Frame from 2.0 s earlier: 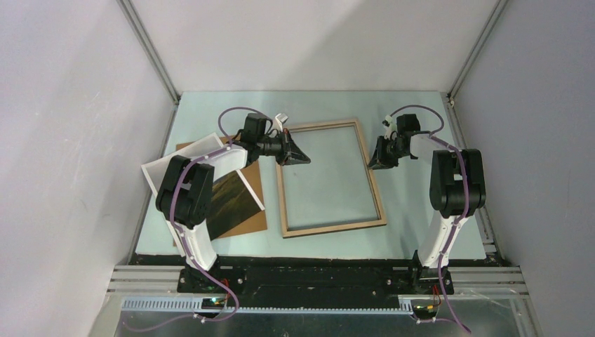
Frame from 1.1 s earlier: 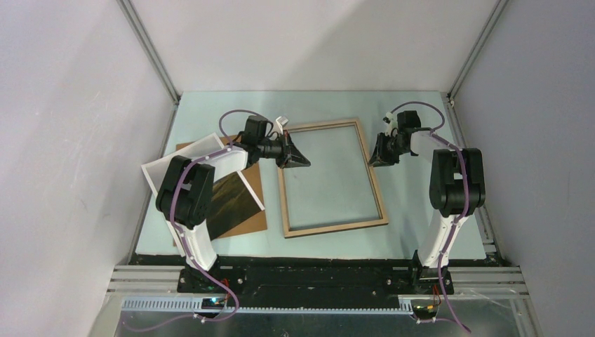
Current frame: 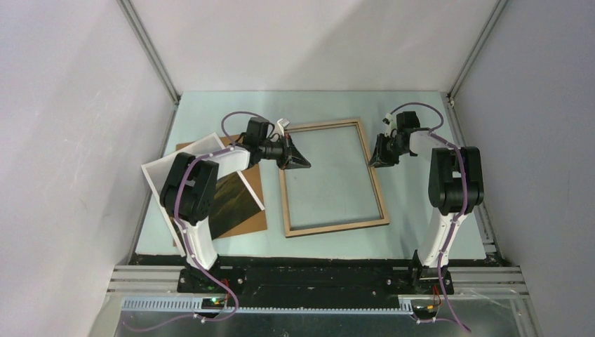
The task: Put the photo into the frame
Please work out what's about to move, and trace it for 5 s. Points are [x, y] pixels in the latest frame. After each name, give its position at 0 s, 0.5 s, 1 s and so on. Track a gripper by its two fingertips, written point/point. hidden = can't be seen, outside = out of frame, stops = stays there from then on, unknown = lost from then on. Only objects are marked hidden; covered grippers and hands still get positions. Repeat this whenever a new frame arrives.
robot's left gripper: [311, 166]/[311, 166] [313, 166]/[313, 166] [314, 164]/[314, 164] [315, 163]/[315, 163] [315, 164]/[316, 163] [314, 165]/[318, 162] [312, 167]/[319, 162] [309, 170]/[318, 165] [305, 174]/[317, 167] [301, 177]/[316, 169] [298, 178]/[315, 171]

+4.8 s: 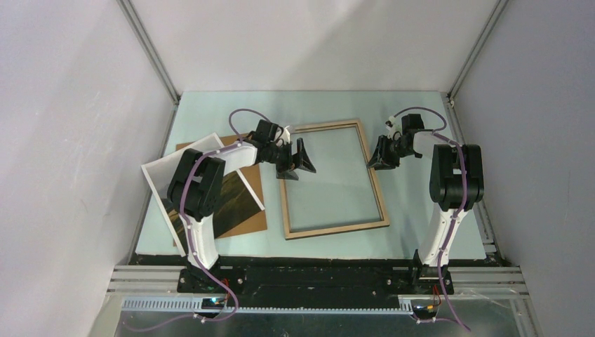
wooden picture frame: [328, 177] [328, 177] [327, 177] [327, 177] [327, 177] [327, 177] [327, 177] [327, 177] [333, 172] [339, 172] [343, 172]
clear glass pane: [328, 175] [328, 175] [327, 175] [327, 175] [327, 176] [327, 176] [327, 176] [327, 177] [333, 172] [339, 172] [343, 172]
robot's left gripper: [299, 178]/[315, 171] [296, 179]/[314, 172] [292, 178]/[311, 172] [290, 178]/[309, 173] [286, 177]/[306, 173] [283, 175]/[304, 171] [280, 172]/[302, 168] [278, 163]/[300, 161] [270, 152]/[293, 150] [258, 151]/[280, 150] [238, 155]/[261, 155]
robot's right gripper: [368, 166]/[373, 168] [368, 166]/[373, 168] [367, 167]/[372, 168] [367, 167]/[372, 168] [367, 167]/[372, 169] [367, 167]/[372, 169] [366, 167]/[371, 169] [368, 167]/[371, 168] [379, 165]/[382, 166] [386, 170]/[389, 171] [387, 171]/[390, 171]

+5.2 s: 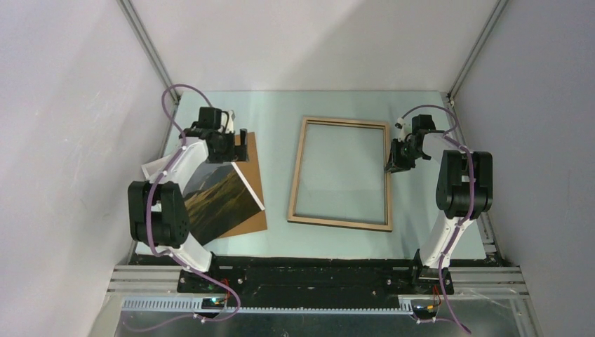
robot's left gripper: [224, 161]/[248, 160] [187, 182]/[212, 177] [157, 200]/[183, 191] [148, 212]/[174, 202] [153, 220]/[177, 209] [160, 219]/[183, 208] [163, 215]/[184, 204] [167, 212]/[188, 202] [172, 202]/[191, 192] stops
robot's right gripper: [387, 171]/[390, 171] [373, 159]/[389, 158] [320, 143]/[335, 135] [266, 163]/[278, 152] [244, 177]/[255, 168] [242, 185]/[253, 178] [239, 187]/[250, 182] [239, 186]/[249, 182] [241, 185]/[251, 182] stops

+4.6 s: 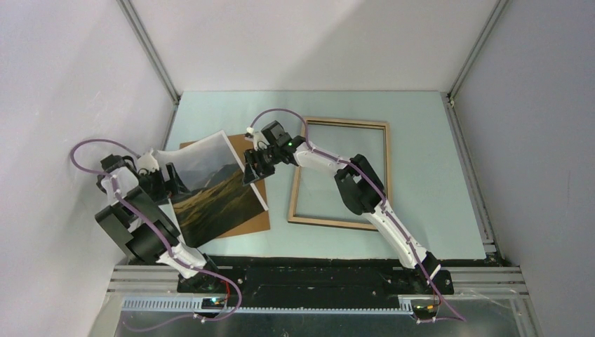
landscape photo: [210, 188] [212, 188] [213, 188] [214, 187] [216, 186] [212, 176] [199, 144] [219, 115] [271, 138] [293, 151] [305, 159]
robot's left gripper: [170, 201]/[190, 192] [172, 204]/[191, 196] [175, 203]/[192, 197] [179, 198]/[189, 194] [184, 194]/[185, 194] [178, 186]/[178, 186] [176, 150]/[176, 150] [208, 111]/[208, 111] [282, 141]/[282, 141] [322, 145]/[322, 145] [334, 159]/[334, 159]
robot's right gripper: [245, 185]/[254, 182] [246, 186]/[255, 183] [248, 186]/[257, 183] [250, 186]/[258, 183] [251, 186]/[260, 183] [254, 181]/[267, 176] [258, 151]/[272, 146] [283, 138]/[297, 137] [322, 126]/[334, 131] [338, 132]/[350, 142] [342, 134]/[353, 145]

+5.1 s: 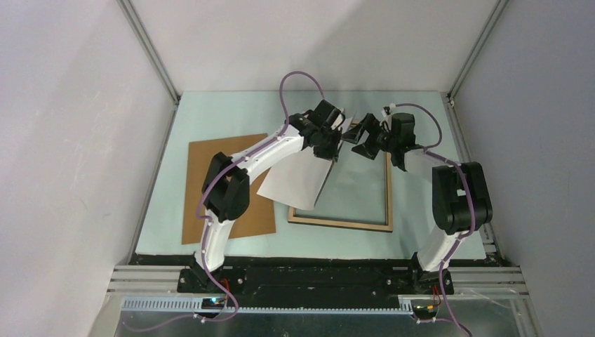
landscape photo: [306, 160] [310, 164] [312, 163] [333, 175] [350, 181] [347, 174] [344, 170] stops
robot's left gripper: [337, 160]/[337, 160] [336, 162]/[346, 164] [335, 162]/[346, 164] [309, 142]/[319, 146] [292, 142]/[306, 150] [285, 139]/[302, 148] stops
robot's right gripper: [341, 137]/[352, 148] [338, 140]/[347, 150] [346, 147]/[346, 147] [366, 151]/[366, 151] [386, 164]/[386, 164] [381, 156]/[381, 156] [375, 151]/[375, 151] stops

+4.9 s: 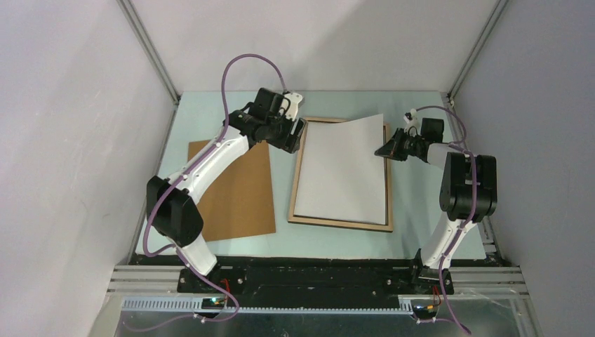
robot's left gripper: [281, 138]/[298, 147] [282, 139]/[299, 147] [281, 141]/[298, 149] [281, 141]/[298, 149] [281, 140]/[298, 149] [278, 140]/[296, 149] [242, 148]/[267, 157] [188, 174]/[215, 173] [177, 191]/[201, 185] [184, 196]/[205, 189] [188, 193]/[208, 186]
robot's right gripper: [376, 153]/[376, 153] [377, 151]/[377, 151] [375, 152]/[376, 152] [376, 153]/[377, 153] [373, 151]/[382, 155] [373, 147]/[388, 153] [342, 143]/[362, 139] [282, 147]/[300, 136] [264, 172]/[281, 165] [260, 176]/[277, 173] [257, 177]/[273, 175]

